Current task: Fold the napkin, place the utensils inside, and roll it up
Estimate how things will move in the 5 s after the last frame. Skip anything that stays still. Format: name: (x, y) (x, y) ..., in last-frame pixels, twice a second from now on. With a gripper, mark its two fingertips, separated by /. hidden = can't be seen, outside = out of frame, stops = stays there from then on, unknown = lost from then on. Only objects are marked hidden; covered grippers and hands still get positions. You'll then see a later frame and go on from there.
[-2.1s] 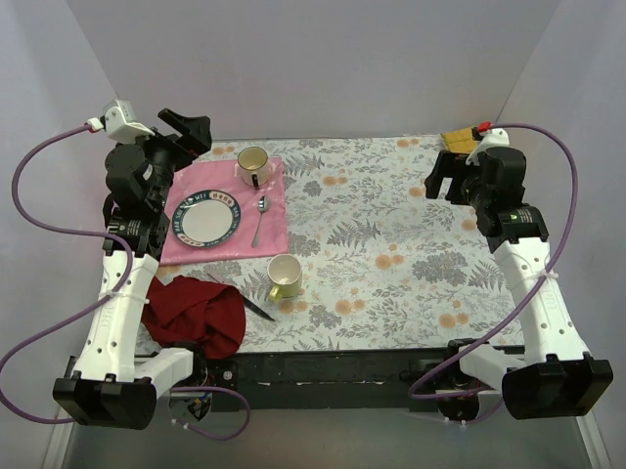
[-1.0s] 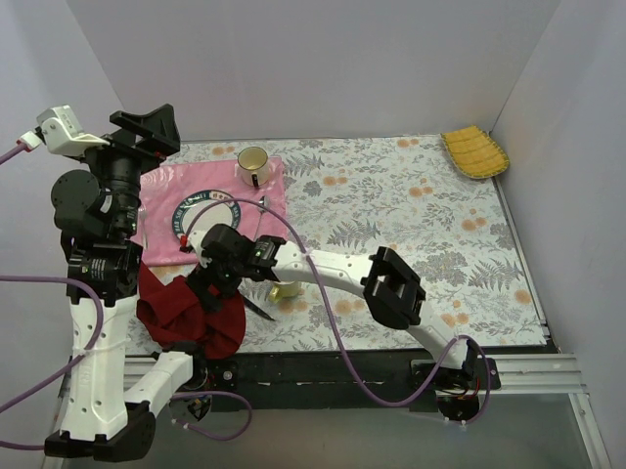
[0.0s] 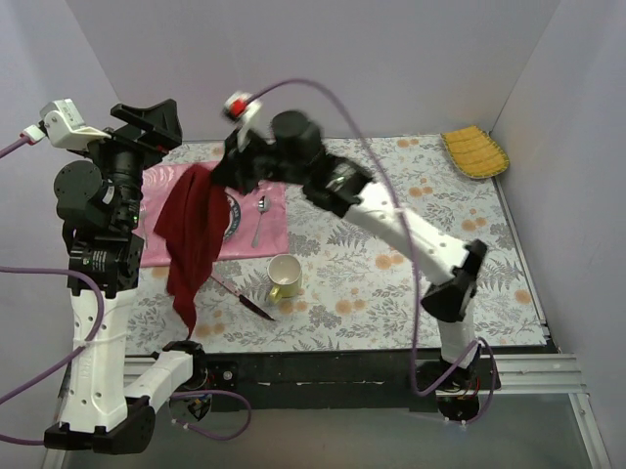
dark red napkin: (192, 234) (317, 207) (353, 256) (353, 263) (353, 263) (354, 263) (356, 264) (361, 239) (366, 195) (376, 207) (373, 245)
robot's left gripper: (140, 119)/(171, 99) (175, 107)/(205, 94) (299, 184)/(323, 184) (340, 237)/(359, 242) (328, 250)/(352, 254) (332, 249)/(354, 248) (344, 247)/(347, 246) (341, 216)/(341, 216) (317, 159)/(317, 159) (304, 129)/(304, 129) (282, 199)/(308, 198)
robot's right gripper: (206, 177)/(206, 177) (319, 145)/(319, 145) (353, 246)/(385, 235) (388, 246)/(413, 251) (374, 205)/(393, 208) (362, 193)/(375, 194) (365, 200)/(373, 200) (391, 186)/(391, 186) (450, 149)/(450, 149) (521, 142)/(521, 142) (477, 224)/(504, 227)

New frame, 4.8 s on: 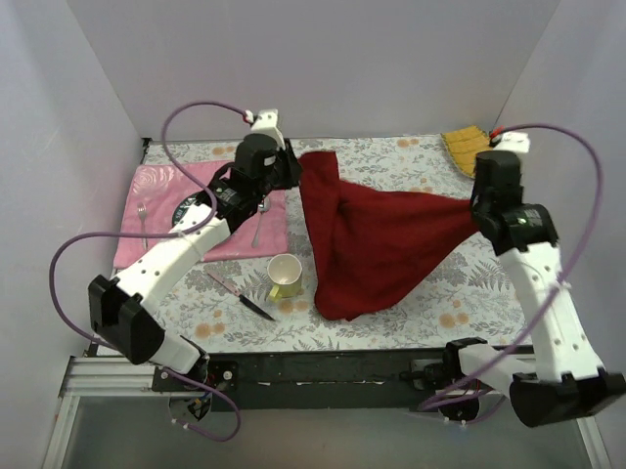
dark red napkin: (374, 237) (372, 261) (372, 261) (381, 264) (426, 277) stops
robot's left gripper: (296, 169)/(302, 168) (297, 183)/(323, 183) (314, 217)/(333, 218) (318, 221)/(340, 221) (321, 211)/(344, 212) (348, 231)/(366, 237) (361, 224)/(379, 230) (373, 219)/(390, 226) (385, 219)/(388, 220) (382, 216)/(399, 221) (392, 212)/(392, 212)
robot's right gripper: (490, 197)/(496, 198) (436, 212)/(462, 214) (396, 235)/(407, 237) (411, 242)/(422, 246) (458, 258)/(472, 266) (404, 239)/(422, 243) (414, 252)/(430, 258) (415, 253)/(431, 259) (416, 257)/(432, 263) stops

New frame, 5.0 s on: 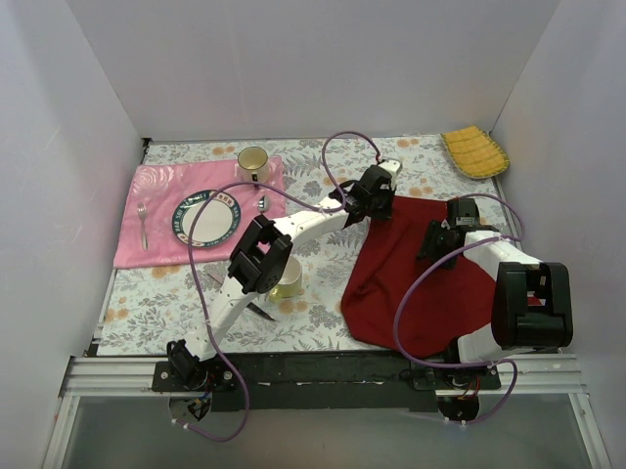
dark red napkin: (426, 276) (419, 270) (414, 266) (414, 269) (415, 279) (416, 281) (416, 281) (412, 285) (405, 291) stops
robot's left gripper: (391, 211)/(391, 211) (301, 187)/(311, 186) (309, 203)/(329, 202) (335, 234)/(354, 234) (337, 229)/(356, 229) (342, 233)/(360, 233) stops
robot's right gripper: (418, 257)/(433, 264) (426, 255)/(442, 262) (417, 204)/(435, 209) (414, 209)/(429, 212) (387, 250)/(404, 252) (401, 208)/(422, 209) (406, 230)/(415, 230) (408, 263)/(411, 263) (405, 242)/(427, 245) (421, 256)/(444, 260) (415, 261)/(428, 264)

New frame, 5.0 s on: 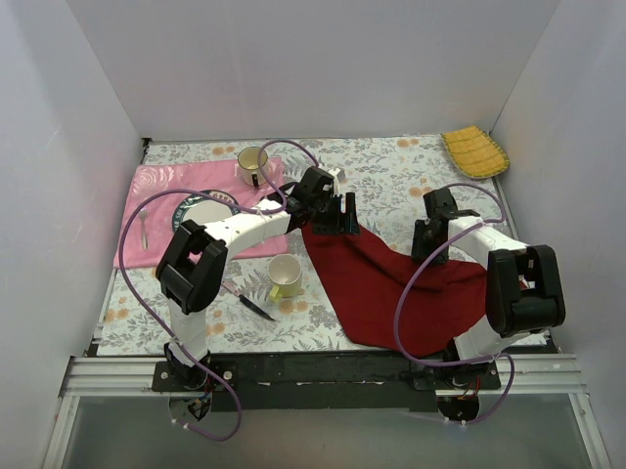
dark red napkin: (404, 292) (404, 292) (404, 292) (404, 292) (404, 289) (405, 279) (406, 269) (407, 259) (410, 252) stops
robot's left gripper: (341, 234)/(360, 234) (342, 233)/(361, 233) (342, 232)/(362, 232) (343, 233)/(363, 233) (344, 233)/(363, 233) (344, 232)/(363, 232) (342, 233)/(362, 233) (342, 233)/(362, 232) (340, 223)/(360, 221) (382, 296)/(393, 313) (379, 293)/(391, 306)
robot's right gripper: (415, 261)/(429, 263) (420, 258)/(420, 258) (423, 253)/(443, 256) (428, 254)/(434, 255) (430, 250)/(430, 250) (432, 195)/(432, 195) (428, 164)/(428, 164) (424, 151)/(424, 151) (411, 130)/(432, 133) (419, 231)/(441, 237) (420, 257)/(439, 263)

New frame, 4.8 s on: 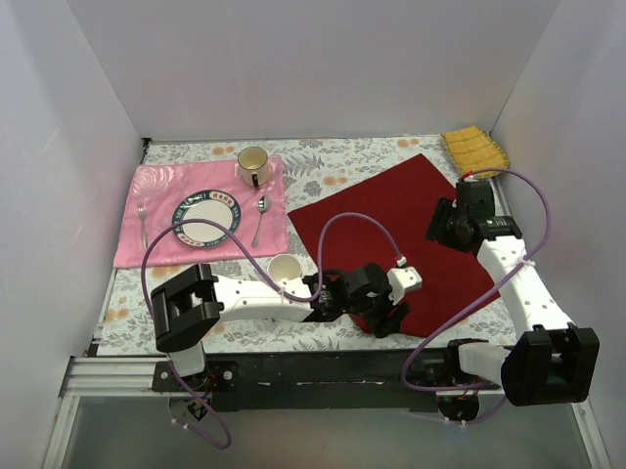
dark red napkin: (408, 250) (408, 250) (406, 238) (407, 226) (410, 224) (411, 221) (413, 217) (413, 217) (413, 217) (410, 220) (408, 225)
robot's left gripper: (390, 312)/(398, 327) (347, 267)/(365, 272) (335, 243)/(354, 244) (329, 229)/(349, 229) (330, 221)/(351, 219) (326, 228)/(347, 226) (324, 229)/(346, 228) (326, 230)/(347, 228) (324, 233)/(345, 231) (321, 234)/(343, 232) (335, 237)/(357, 236)
robot's right gripper: (425, 236)/(446, 243) (415, 276)/(433, 282) (402, 274)/(420, 279) (390, 262)/(416, 261) (381, 312)/(401, 313) (374, 280)/(397, 281) (371, 255)/(396, 252) (360, 260)/(385, 255) (366, 264)/(379, 256) (368, 264)/(369, 264) (352, 303)/(375, 295)

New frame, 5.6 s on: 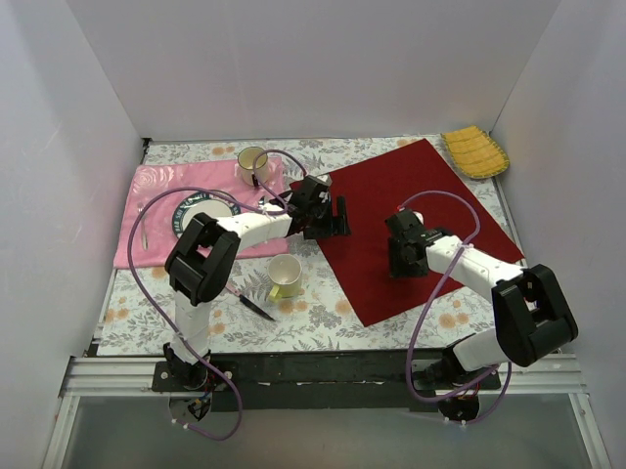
dark red napkin: (404, 230) (402, 231) (400, 232) (398, 232) (397, 232) (396, 232) (394, 229) (403, 218) (411, 206) (414, 202) (415, 201)
robot's left gripper: (328, 236)/(350, 234) (328, 230)/(350, 228) (328, 213)/(351, 211) (308, 186)/(331, 180) (300, 192)/(324, 185) (298, 190)/(321, 183) (296, 189)/(319, 182) (300, 193)/(323, 186) (305, 197)/(328, 191) (308, 203)/(333, 195) (309, 200)/(335, 193)
robot's right gripper: (396, 275)/(413, 275) (381, 284)/(397, 284) (363, 302)/(383, 296) (346, 328)/(355, 317) (334, 330)/(344, 314) (331, 327)/(337, 317) (332, 314)/(332, 314) (370, 210)/(370, 210) (404, 168)/(404, 168) (419, 155)/(419, 155) (422, 151)/(422, 151)

